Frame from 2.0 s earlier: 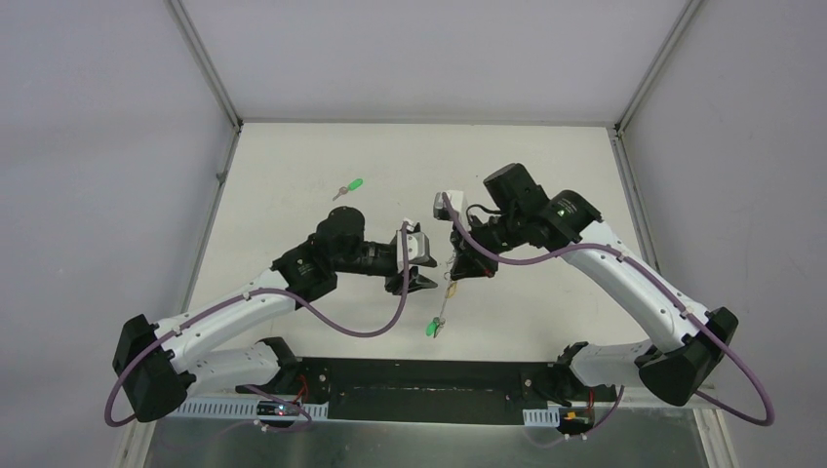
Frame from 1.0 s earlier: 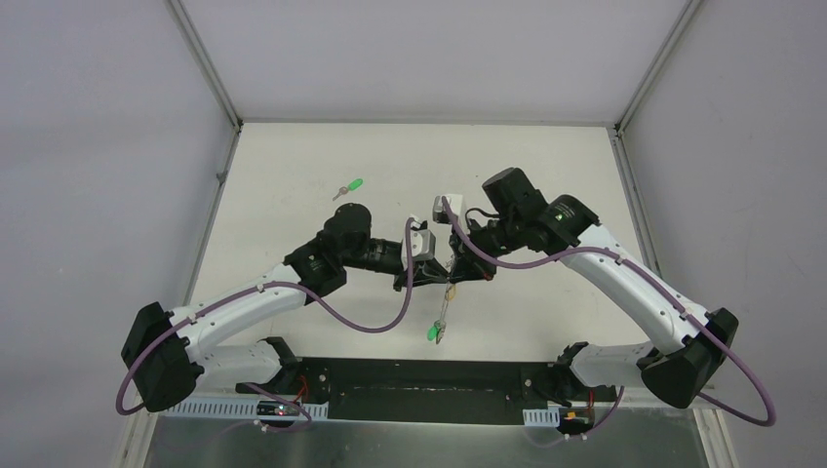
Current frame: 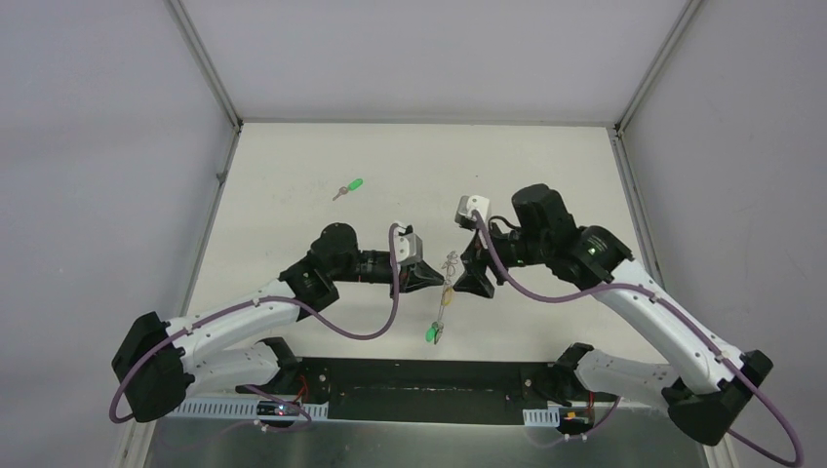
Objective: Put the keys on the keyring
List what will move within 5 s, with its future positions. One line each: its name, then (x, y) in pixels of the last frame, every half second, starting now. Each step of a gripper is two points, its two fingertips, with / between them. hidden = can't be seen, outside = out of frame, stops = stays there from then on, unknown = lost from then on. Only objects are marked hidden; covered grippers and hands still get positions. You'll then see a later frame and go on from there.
large metal keyring with tagged keys: (446, 292) (447, 277) (445, 276) (444, 275) (443, 273) (438, 277) (432, 282) (445, 282) (465, 287) stops
robot's left gripper: (446, 276)/(446, 276) (444, 262)/(444, 262) (444, 259)/(444, 259) (444, 259)/(444, 259) (442, 257)/(442, 257) (437, 248)/(437, 248) (434, 266)/(434, 266) (451, 257)/(456, 264) (436, 227)/(458, 248) (396, 254)/(425, 265) (412, 247)/(441, 251)
robot's right gripper: (454, 286)/(461, 259) (454, 277)/(460, 253) (448, 271)/(454, 247) (447, 271)/(453, 247) (449, 271)/(455, 247) (448, 271)/(455, 247) (450, 268)/(470, 243) (457, 268)/(479, 246) (467, 264)/(497, 252) (493, 274)/(530, 277) (482, 289)/(517, 295)

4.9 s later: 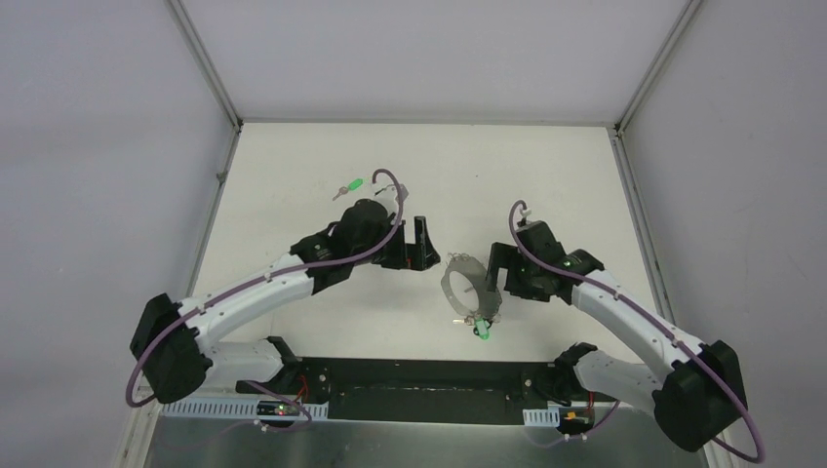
large metal keyring with tagged keys: (470, 288) (461, 281) (452, 264) (451, 264) (451, 264) (451, 264) (450, 264) (447, 269) (446, 273) (441, 275) (433, 277)
robot's left gripper: (408, 250)/(438, 254) (425, 276)/(447, 273) (435, 277)/(454, 276) (424, 276)/(447, 280) (417, 278)/(442, 284) (416, 277)/(441, 283) (416, 277)/(441, 283) (415, 277)/(441, 282) (394, 278)/(420, 277) (402, 253)/(428, 246) (399, 256)/(426, 248)
robot's right gripper: (484, 287)/(520, 294) (458, 285)/(490, 292) (457, 279)/(490, 281) (472, 288)/(494, 292) (470, 290)/(482, 294) (471, 291)/(476, 292) (472, 293)/(477, 294) (467, 293)/(467, 293) (451, 303)/(458, 305) (463, 274)/(481, 279) (437, 303)/(452, 305)

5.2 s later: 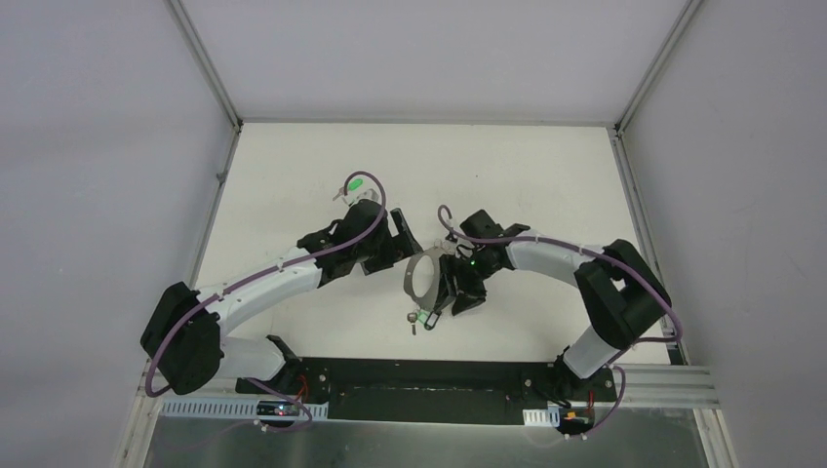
large metal keyring with tagged keys: (429, 278) (425, 280) (409, 287) (411, 288) (410, 288) stops
robot's left gripper: (393, 258)/(420, 250) (392, 257)/(418, 249) (392, 257)/(418, 249) (401, 260)/(425, 260) (402, 257)/(427, 257) (395, 249)/(421, 250) (396, 250)/(422, 251) (399, 260)/(424, 260) (407, 282)/(426, 283) (418, 283)/(428, 284) (424, 280)/(435, 281)
robot's right gripper: (436, 309)/(452, 312) (446, 271)/(460, 274) (426, 300)/(436, 301) (443, 280)/(452, 282) (435, 300)/(443, 302) (424, 293)/(434, 295) (427, 292)/(431, 292) (428, 288)/(434, 289) (437, 293)/(440, 293) (441, 296)/(442, 296) (429, 302)/(429, 302)

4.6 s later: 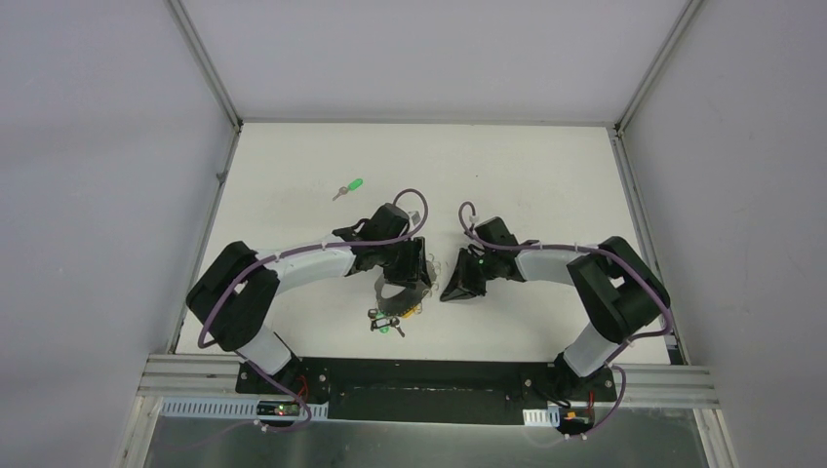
large metal keyring with tagged keys: (404, 287) (403, 287) (403, 287) (399, 296) (405, 300) (422, 290) stops
robot's left gripper: (419, 282)/(430, 283) (426, 281)/(435, 282) (429, 286)/(431, 286) (427, 286)/(427, 286) (429, 282)/(429, 282) (429, 266)/(429, 266) (430, 269)/(430, 269) (432, 270)/(432, 270) (431, 270)/(431, 270) (419, 267)/(425, 273) (418, 273)/(425, 279)
robot's right gripper: (441, 297)/(441, 297) (427, 301)/(427, 301) (427, 301)/(427, 301) (432, 302)/(433, 302) (442, 285)/(458, 287) (443, 272)/(458, 269) (437, 278)/(444, 268) (430, 284)/(434, 279) (429, 279)/(429, 279) stops

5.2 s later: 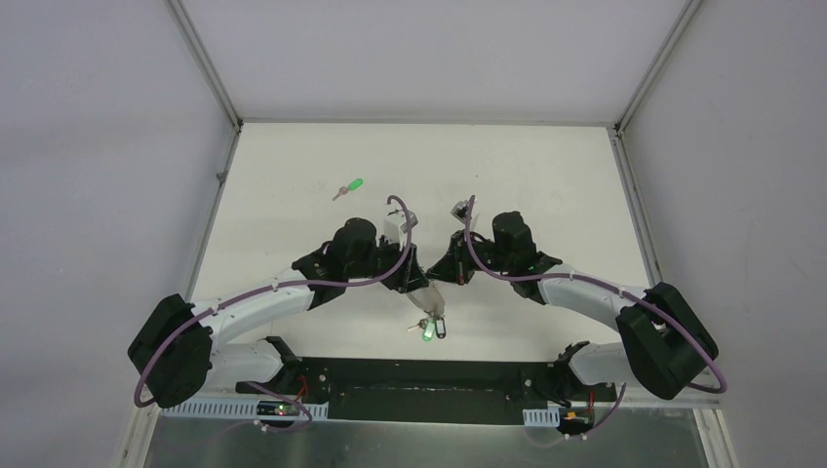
large metal keyring with tagged keys: (423, 288) (422, 288) (426, 285) (431, 281) (428, 279) (429, 284) (432, 289) (432, 293) (433, 298) (434, 302) (445, 305)
robot's right gripper: (425, 274)/(425, 274) (425, 274)/(425, 274) (427, 274)/(435, 265) (436, 274)/(446, 252) (438, 277)/(445, 256) (442, 279)/(444, 263) (433, 284)/(433, 274) (430, 284)/(430, 283) (434, 285)/(434, 285) (440, 285)/(440, 285) (453, 292)/(453, 292)

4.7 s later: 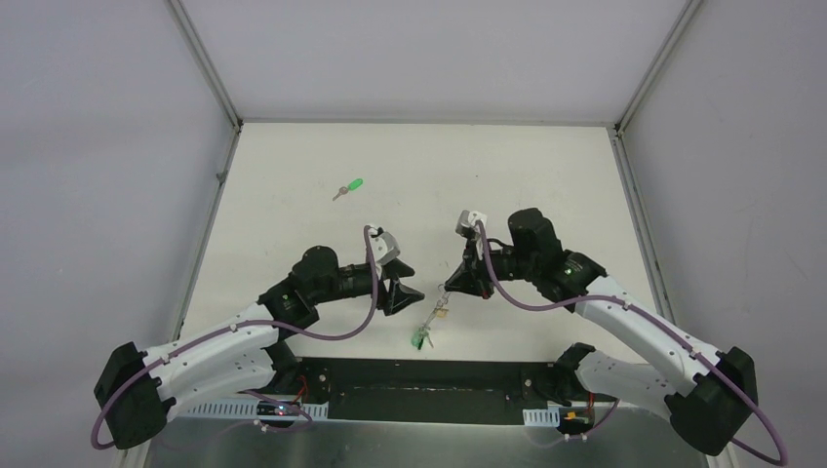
large metal keyring with tagged keys: (435, 305) (452, 305) (460, 310) (460, 312) (461, 312) (463, 307) (455, 294) (450, 284) (452, 286) (459, 288) (459, 286)
robot's left gripper: (416, 268)/(424, 289) (424, 268)/(432, 287) (451, 291)/(453, 306) (463, 298)/(463, 302) (465, 298)/(465, 298) (463, 292)/(463, 292) (459, 280)/(459, 280) (456, 272)/(456, 272) (458, 273)/(458, 273) (464, 270)/(464, 270) (468, 265)/(468, 265)
robot's right gripper: (445, 286)/(445, 286) (457, 293)/(457, 293) (461, 303)/(461, 303) (461, 301)/(461, 301) (463, 300)/(463, 300) (456, 309)/(466, 284) (455, 311)/(469, 290) (458, 297)/(459, 297) (459, 299)/(459, 299) (463, 297)/(463, 297) (456, 306)/(465, 288)

